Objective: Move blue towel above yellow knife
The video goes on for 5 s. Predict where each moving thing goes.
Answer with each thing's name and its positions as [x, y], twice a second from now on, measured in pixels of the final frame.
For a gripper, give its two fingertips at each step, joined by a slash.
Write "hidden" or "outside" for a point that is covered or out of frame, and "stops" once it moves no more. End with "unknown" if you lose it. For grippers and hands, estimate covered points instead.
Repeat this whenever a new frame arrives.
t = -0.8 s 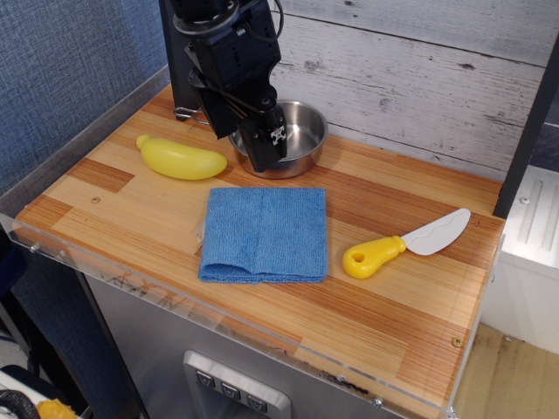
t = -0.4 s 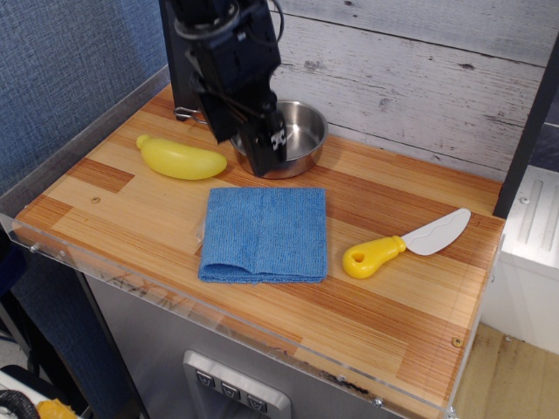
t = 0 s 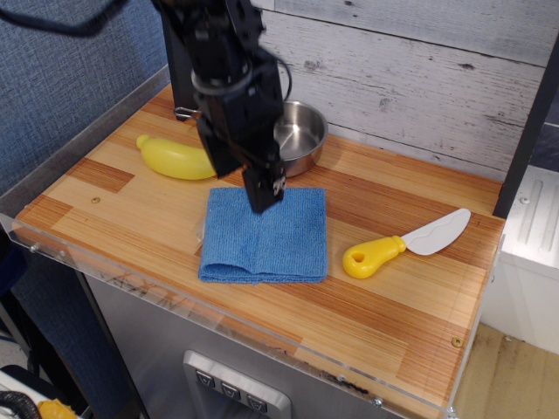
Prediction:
blue folded towel: [265, 234] [277, 227] [289, 221] [310, 213] [368, 203] [409, 197] [418, 203] [425, 207] stops
yellow-handled toy knife: [406, 244] [407, 244] [407, 244] [408, 245] [418, 250] [424, 256] stops
black robot gripper: [221, 176]/[259, 212] [233, 186]/[271, 222] [245, 196]/[282, 231] [267, 201]/[303, 237] [325, 190]/[362, 225] [365, 185]/[407, 217] [377, 180]/[422, 213] [384, 160]/[433, 193] [371, 85]/[430, 113] [362, 52]/[425, 77] [357, 49]/[420, 73]

